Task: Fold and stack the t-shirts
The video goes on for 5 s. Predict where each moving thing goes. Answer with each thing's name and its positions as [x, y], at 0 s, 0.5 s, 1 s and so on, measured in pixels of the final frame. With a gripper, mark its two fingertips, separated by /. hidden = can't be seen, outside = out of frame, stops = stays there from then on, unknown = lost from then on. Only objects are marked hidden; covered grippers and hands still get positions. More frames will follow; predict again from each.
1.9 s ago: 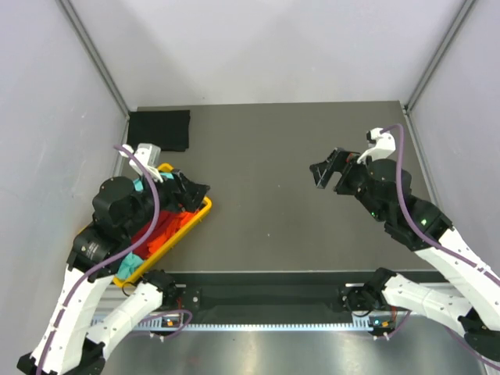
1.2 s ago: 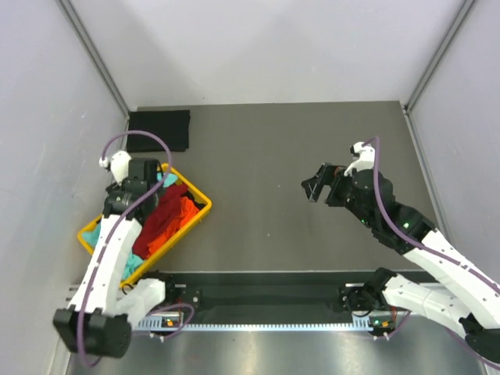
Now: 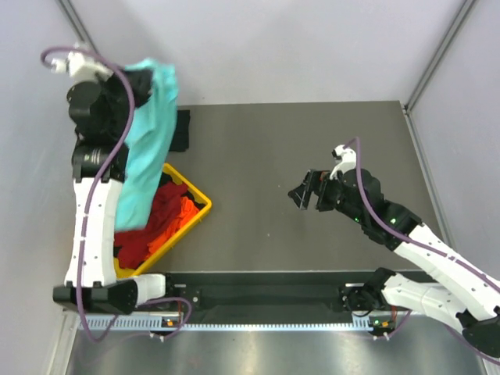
turquoise t-shirt: [144, 142] [233, 170] [293, 189] [293, 189] [293, 189] [293, 189] [293, 189] [293, 187] [300, 143] [281, 154] [283, 173]
robot's left gripper: [152, 70]/[152, 70] [268, 161]/[270, 161] [242, 212]/[258, 211] [239, 213]/[255, 210] [249, 212]/[263, 210] [259, 212]/[273, 210] [267, 209]/[279, 208] [272, 208]/[272, 208] [248, 123]/[248, 123] [219, 102]/[219, 102] [228, 135]/[228, 135]
robot's right gripper: [290, 192]/[315, 190] [309, 186]/[335, 188] [314, 207]/[339, 210] [329, 177]/[345, 180] [310, 164]/[321, 166] [310, 152]/[319, 154] [311, 152]/[320, 154] [314, 148]/[315, 148] [359, 115]/[359, 115] [387, 152]/[387, 152] [361, 189]/[361, 189]

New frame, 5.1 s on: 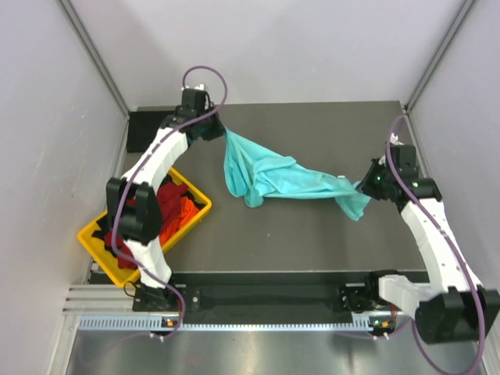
turquoise t-shirt: [284, 176] [284, 180] [286, 188] [286, 188] [297, 178] [304, 173] [297, 171] [297, 170] stops
robot's left gripper: [227, 132]/[227, 132] [238, 142]/[238, 142] [236, 158]/[250, 158] [250, 204]/[265, 209] [254, 170]/[254, 170] [233, 119]/[233, 119] [245, 114]/[248, 113] [245, 128]/[256, 128] [263, 184]/[273, 186] [256, 193]/[267, 195] [259, 190]/[260, 190]
robot's right gripper: [360, 188]/[360, 188] [362, 186]/[362, 186] [354, 199]/[354, 199] [351, 195]/[351, 195] [360, 182]/[360, 182] [387, 167]/[387, 167] [356, 163]/[358, 164] [374, 165]/[385, 173] [367, 200]/[374, 207] [369, 203]/[375, 210] [373, 205]/[373, 205]

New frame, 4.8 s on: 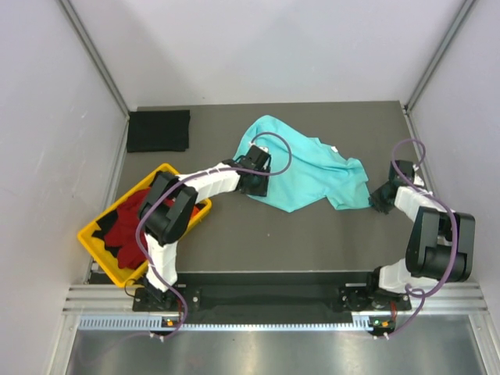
turquoise t-shirt: [296, 166] [297, 166] [301, 167] [302, 167] [302, 167] [305, 163] [311, 164] stops
robot's left gripper: [255, 193]/[264, 195] [252, 178]/[252, 178] [245, 155]/[256, 156] [248, 193]/[259, 192] [258, 195]/[260, 195] [254, 155]/[254, 155] [272, 137]/[272, 137] [262, 145]/[270, 146] [252, 175]/[259, 174] [257, 174]/[264, 173] [262, 169]/[262, 169]
robot's right gripper: [372, 204]/[374, 205] [387, 181]/[387, 181] [394, 169]/[394, 169] [387, 175]/[387, 175] [387, 174]/[387, 174] [400, 166]/[400, 166] [393, 175]/[393, 175] [394, 174]/[394, 174] [389, 175]/[389, 175] stops

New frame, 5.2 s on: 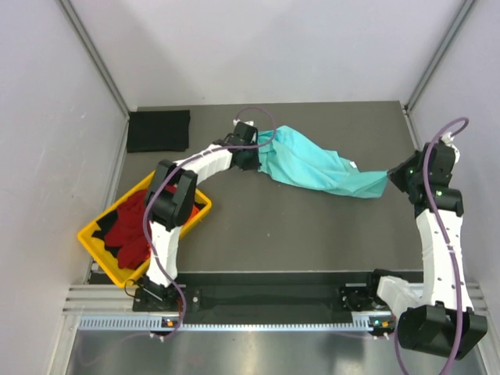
turquoise t-shirt: [314, 166] [301, 145] [297, 187] [309, 160] [337, 94] [314, 160] [308, 177] [308, 175] [308, 173] stops
robot's left gripper: [259, 167]/[259, 167] [215, 98]/[215, 98] [208, 122]/[208, 122] [240, 89]/[240, 89] [226, 74]/[226, 74] [237, 199]/[237, 199] [233, 222]/[233, 222] [233, 219]/[233, 219] [230, 202]/[230, 202] [227, 199]/[227, 199] [227, 198]/[227, 198]
robot's right gripper: [392, 171]/[392, 171] [425, 147]/[425, 147] [434, 152]/[434, 152] [408, 81]/[408, 81] [464, 66]/[464, 66] [407, 189]/[407, 189] [406, 207]/[406, 207] [391, 193]/[391, 193] [384, 161]/[384, 161] [370, 149]/[370, 149] [370, 152]/[370, 152]

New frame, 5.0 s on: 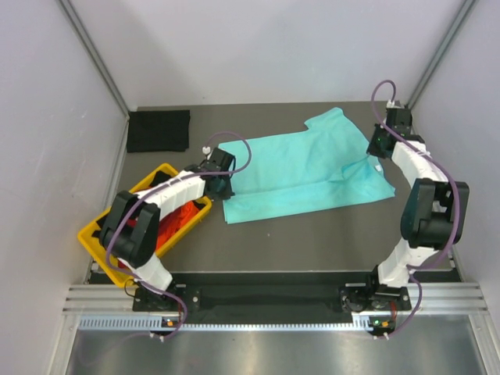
robot's left gripper: [227, 198]/[227, 198] [226, 197]/[226, 197] [222, 192]/[227, 192] [237, 199]/[242, 198] [229, 210]/[234, 210] [226, 207]/[234, 207] [224, 180]/[233, 178] [217, 149]/[226, 146] [223, 145]/[231, 142] [221, 143]/[230, 141] [217, 139]/[227, 137]
robot's right gripper: [370, 152]/[370, 152] [370, 150]/[370, 150] [370, 150]/[376, 153] [376, 179]/[379, 181] [384, 200]/[387, 201] [391, 206]/[395, 209] [376, 170]/[386, 177] [356, 125]/[368, 131] [346, 110]/[357, 116] [332, 106]/[339, 110] [338, 111]/[338, 111]

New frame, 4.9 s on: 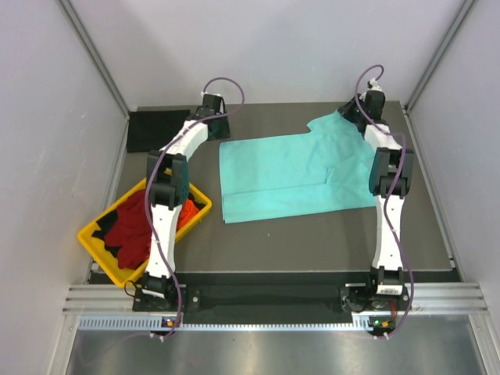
turquoise t-shirt: [307, 173] [307, 173] [307, 173] [308, 172] [308, 173] [308, 173] [309, 174] [308, 183] [308, 185] stops
robot's left gripper: [217, 139]/[227, 137] [222, 141]/[225, 141] [227, 142]/[227, 142] [223, 142]/[224, 141] [219, 145]/[225, 144] [222, 143]/[222, 143] [225, 152]/[225, 152] [226, 165]/[226, 165] [226, 184]/[226, 184] [226, 192]/[226, 192] [224, 194]/[225, 194]
robot's right gripper: [338, 110]/[338, 110] [339, 115]/[339, 115] [344, 111]/[344, 111] [345, 106]/[345, 106] [344, 108]/[344, 108] [347, 113]/[347, 113] [368, 121]/[368, 121] [377, 135]/[377, 135] [374, 161]/[374, 161] [379, 163]/[379, 163] [377, 166]/[378, 167]

